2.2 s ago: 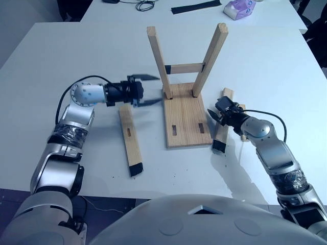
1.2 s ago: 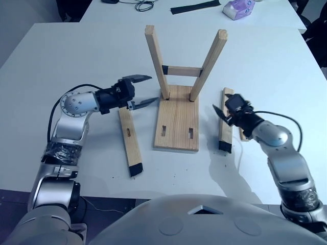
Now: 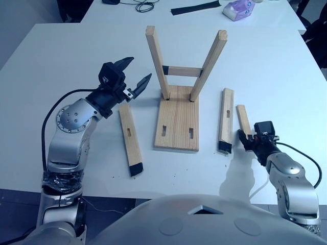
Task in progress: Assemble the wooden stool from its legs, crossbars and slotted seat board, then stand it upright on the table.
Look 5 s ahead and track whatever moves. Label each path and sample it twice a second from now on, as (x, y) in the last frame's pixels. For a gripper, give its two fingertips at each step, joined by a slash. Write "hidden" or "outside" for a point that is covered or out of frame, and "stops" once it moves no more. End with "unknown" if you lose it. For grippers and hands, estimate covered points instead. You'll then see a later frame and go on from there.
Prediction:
short wooden crossbar: (244, 123) (246, 123) (253, 114) (269, 47) (199, 43) (182, 52) (168, 62) (168, 72) (168, 80) (169, 83) (160, 84)
left gripper: (134, 58)/(152, 73) (134, 58)/(151, 74) (122, 55)/(140, 70) (110, 37)/(125, 47) (147, 32)/(150, 39) (164, 48)/(168, 60) (179, 61)/(183, 78) (182, 63)/(182, 77) (182, 65)/(182, 76) (182, 64)/(181, 72) (171, 66)/(171, 75)
right gripper: (238, 130)/(256, 129) (244, 133)/(253, 132) (252, 124)/(262, 123) (264, 71)/(275, 69) (212, 75)/(218, 66) (198, 83)/(204, 73) (187, 91)/(193, 80) (187, 99)/(192, 88) (189, 105)/(192, 94) (190, 107)/(192, 95) (198, 114)/(201, 101)

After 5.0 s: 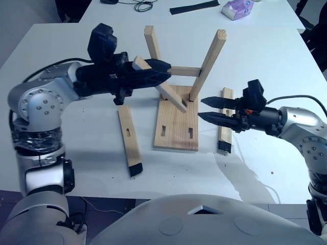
short wooden crossbar: (160, 84) (129, 116) (121, 118) (122, 120) (121, 124) (122, 125) (121, 126) (120, 126) (118, 127) (118, 125) (119, 123)
left gripper: (171, 66)/(171, 75) (142, 110)/(142, 120) (131, 110)/(132, 119) (132, 113)/(133, 122) (131, 116)/(132, 126) (134, 118)/(134, 127) (133, 120)/(133, 130) (132, 119)/(132, 129) (130, 121)/(130, 131) (129, 120)/(129, 130) (131, 119)/(131, 128)
right gripper: (198, 114)/(201, 101) (219, 114)/(227, 104) (218, 120)/(227, 110) (218, 120)/(226, 111) (219, 120)/(228, 111) (219, 119)/(229, 110) (220, 120)/(230, 112) (220, 121)/(230, 113) (221, 119)/(232, 111) (220, 118)/(230, 109) (218, 119)/(228, 110)

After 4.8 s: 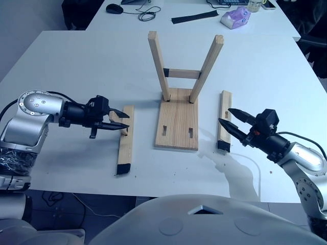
short wooden crossbar: (118, 123) (120, 123) (121, 123) (118, 114) (116, 111) (110, 114) stops
slotted wooden leg with black tip: (126, 139) (127, 140) (128, 140) (123, 132) (122, 129) stops
left gripper: (130, 117)/(129, 126) (132, 121)/(133, 130) (134, 124)/(137, 134) (131, 116)/(137, 129) (134, 96)/(141, 110) (131, 71)/(138, 86) (133, 71)/(138, 86) (127, 60)/(132, 74) (129, 57)/(134, 71) (133, 58)/(139, 71) (153, 100)/(159, 116)
right gripper: (218, 118)/(228, 109) (219, 120)/(228, 111) (219, 122)/(228, 112) (220, 122)/(229, 112) (220, 122)/(229, 112) (220, 122)/(229, 112) (220, 124)/(228, 114) (219, 124)/(228, 114) (218, 125)/(226, 114) (216, 125)/(224, 114) (218, 123)/(227, 112)

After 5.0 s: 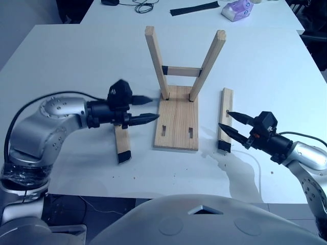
short wooden crossbar: (109, 113) (109, 113) (104, 116) (100, 117) (101, 115) (102, 113) (101, 110) (103, 99) (104, 75) hidden hidden
slotted wooden leg with black tip: (122, 129) (122, 129) (114, 132) (110, 133) (111, 131) (113, 130) (114, 126) (116, 115) (119, 91) (103, 6) (192, 15)
left gripper: (153, 100)/(159, 116) (139, 131)/(146, 144) (119, 134)/(122, 149) (101, 137)/(109, 148) (100, 136)/(111, 142) (105, 136)/(117, 140) (109, 136)/(120, 137) (112, 124)/(122, 124) (115, 100)/(125, 99) (105, 0)/(113, 0) (197, 0)/(207, 16)
right gripper: (218, 123)/(227, 112) (217, 125)/(226, 115) (218, 130)/(228, 120) (220, 132)/(231, 124) (221, 133)/(232, 125) (220, 133)/(232, 125) (219, 133)/(231, 124) (221, 130)/(232, 120) (224, 126)/(235, 116) (232, 107)/(243, 96) (240, 67)/(247, 55)

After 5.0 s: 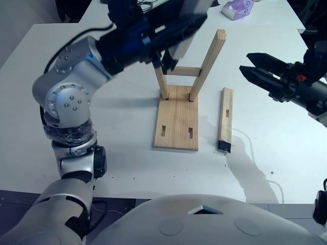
short wooden crossbar: hidden hidden (166, 37) (168, 41) (169, 50) (169, 56) (169, 60) (167, 61) (177, 63) (184, 83) (181, 100)
slotted wooden leg with black tip: (192, 15) (211, 31) (227, 44) (230, 45) (236, 50) (240, 55) (234, 61) (224, 64) (225, 67) (226, 86) (222, 101)
left gripper: (197, 0)/(207, 16) (202, 36)/(211, 54) (205, 65)/(213, 86) (203, 69)/(210, 90) (202, 78)/(208, 98) (201, 82)/(207, 103) (198, 86)/(204, 107) (187, 91)/(193, 115) (168, 106)/(173, 130) (147, 101)/(153, 121) (139, 91)/(147, 109)
right gripper: (240, 67)/(247, 55) (228, 73)/(235, 53) (217, 80)/(223, 53) (214, 85)/(220, 57) (216, 82)/(214, 53) (214, 82)/(209, 58) (210, 87)/(206, 66) (203, 86)/(202, 66) (207, 85)/(208, 66) (210, 101)/(212, 84) (208, 115)/(208, 98)

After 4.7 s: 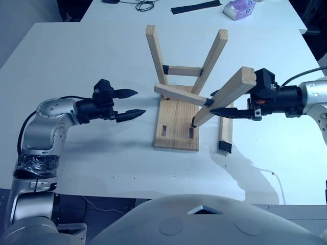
wooden seat board with two legs and crossbar: (181, 94) (181, 93) (181, 91) (182, 91) (183, 90) (183, 90) (183, 91) (182, 97) (174, 104) (169, 105) (173, 102)
short wooden crossbar: (183, 95) (180, 103) (176, 111) (180, 106) (183, 101) (185, 101) (185, 107) (181, 118) (173, 131) (169, 133) (172, 129)
slotted wooden leg with black tip: (224, 97) (220, 103) (216, 110) (219, 105) (222, 100) (224, 100) (224, 105) (220, 114) (212, 126) (208, 127) (210, 124)
left gripper: (138, 93)/(146, 111) (141, 90)/(148, 108) (143, 87)/(150, 106) (144, 87)/(152, 106) (145, 87)/(153, 105) (147, 86)/(155, 105) (149, 85)/(157, 104) stops
right gripper: (209, 111)/(211, 95) (207, 117)/(207, 101) (204, 123)/(203, 107) (207, 118)/(206, 102) (209, 114)/(209, 98) (211, 113)/(211, 97) (212, 118)/(211, 102) (209, 128)/(207, 111) (201, 139)/(198, 123) (197, 140)/(194, 124) (199, 136)/(198, 121)

